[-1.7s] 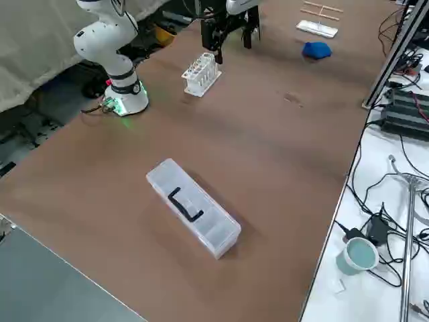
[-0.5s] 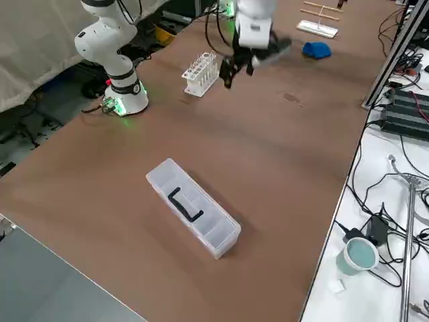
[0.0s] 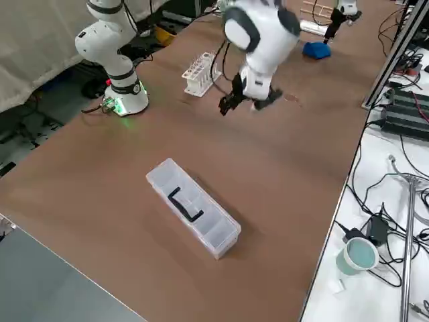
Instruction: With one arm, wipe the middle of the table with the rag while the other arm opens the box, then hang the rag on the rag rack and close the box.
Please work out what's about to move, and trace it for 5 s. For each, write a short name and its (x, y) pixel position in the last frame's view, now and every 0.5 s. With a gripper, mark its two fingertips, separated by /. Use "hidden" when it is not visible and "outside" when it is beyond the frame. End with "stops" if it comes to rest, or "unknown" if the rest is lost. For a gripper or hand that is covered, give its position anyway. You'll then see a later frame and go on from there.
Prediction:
blue rag: (316, 50) (314, 51) (311, 52) (310, 53) (309, 63) (303, 75) (293, 85) (291, 90) (289, 94) stops
clear plastic box with black handle: (194, 208) (194, 208) (194, 208) (194, 208) (194, 208) (193, 207) (190, 207) (185, 213) (180, 219) stops
left gripper: (223, 115)/(226, 113) (216, 149)/(219, 149) (209, 184)/(212, 185) (204, 190)/(207, 191) (202, 188)/(205, 190) (196, 186)/(198, 188) (183, 185)/(186, 187) (174, 197)/(177, 199) (164, 208)/(167, 210) (187, 182)/(191, 184) (212, 150)/(218, 147)
right gripper: (324, 44)/(326, 44) (316, 46)/(319, 47) (309, 49)/(312, 50) (308, 51)/(310, 52) (307, 61)/(310, 62) (302, 72)/(305, 73) (292, 82)/(295, 83) (290, 86)/(293, 87) (288, 90)/(291, 91) (291, 90)/(294, 91) (292, 90)/(295, 91)

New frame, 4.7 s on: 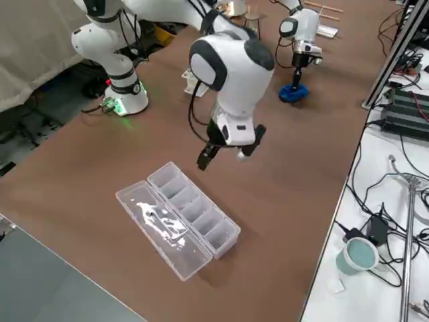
blue rag: (294, 93) (292, 94) (290, 94) (292, 90) (296, 81) (306, 56) (315, 32) (320, 24) (326, 16) (330, 9) (331, 8)
left gripper: (200, 168)/(203, 170) (220, 138)/(227, 131) (241, 108)/(251, 93) (245, 86)/(257, 69) (238, 73)/(252, 57) (234, 70)/(249, 54) (229, 67)/(245, 50) stops
right gripper: (293, 90)/(296, 91) (291, 90)/(294, 91) (290, 90)/(292, 91) (291, 88)/(294, 88) (296, 79)/(298, 80) (305, 54)/(308, 55) (315, 30)/(318, 30) (320, 22)/(323, 22) (326, 14)/(328, 14) (330, 7)/(333, 8) (329, 5)/(335, 7)

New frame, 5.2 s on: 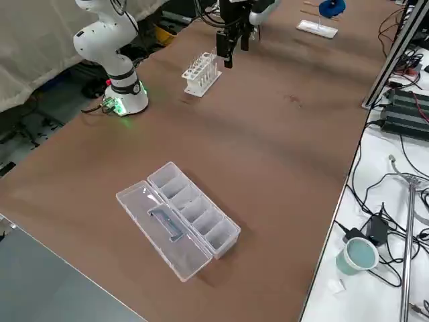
clear plastic box with black handle: (179, 220) (179, 220) (179, 220) (179, 220) (179, 220) (179, 220) (179, 220) (179, 220) (180, 219) (186, 214) (191, 209)
left gripper: (229, 68)/(245, 51) (223, 70)/(238, 56) (218, 73)/(231, 60) (206, 84)/(217, 75) (170, 134)/(178, 129) (134, 184)/(138, 184) (117, 216)/(118, 219) (126, 223)/(128, 225) (139, 225)/(141, 228) (163, 215)/(166, 217) (188, 204)/(191, 207)

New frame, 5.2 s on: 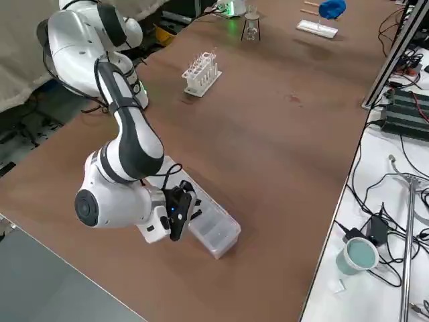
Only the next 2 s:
left gripper: (198, 200)/(200, 203) (203, 193)/(206, 195) (213, 173)/(217, 173) (228, 136)/(237, 127) (243, 98)/(256, 81)

